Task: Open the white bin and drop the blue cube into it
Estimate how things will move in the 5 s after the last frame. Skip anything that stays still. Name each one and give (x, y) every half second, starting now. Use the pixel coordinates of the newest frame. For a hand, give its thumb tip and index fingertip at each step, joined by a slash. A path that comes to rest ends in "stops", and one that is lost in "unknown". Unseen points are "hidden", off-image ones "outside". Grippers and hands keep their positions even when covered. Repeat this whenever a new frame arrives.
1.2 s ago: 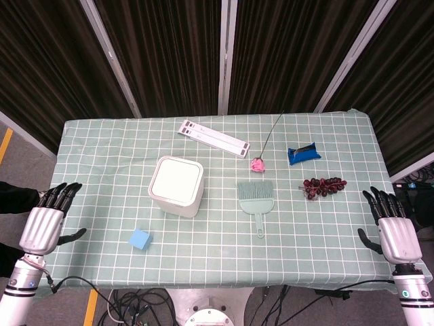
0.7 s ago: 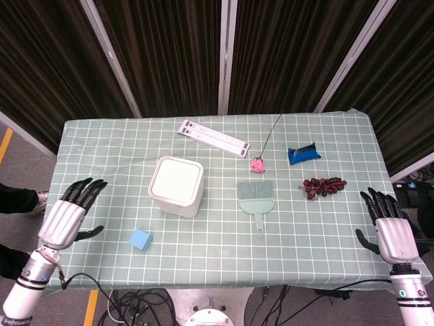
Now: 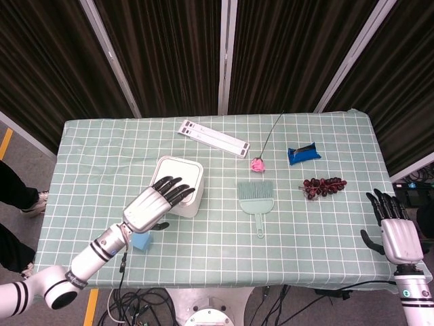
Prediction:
blue cube: (140, 239) (140, 239) (140, 239) (140, 239) (140, 239) (140, 239) (138, 238) (119, 202) (150, 184) (181, 192) (187, 194)
left robot hand: (169, 224)/(195, 189) (167, 226)/(193, 193) (157, 216)/(177, 178) (102, 225)/(106, 180) (125, 254)/(140, 214) (133, 255)/(147, 227) (135, 249)/(142, 228) (119, 214)/(120, 191) (148, 195)/(153, 172) (154, 194)/(163, 151) (100, 222)/(101, 176)

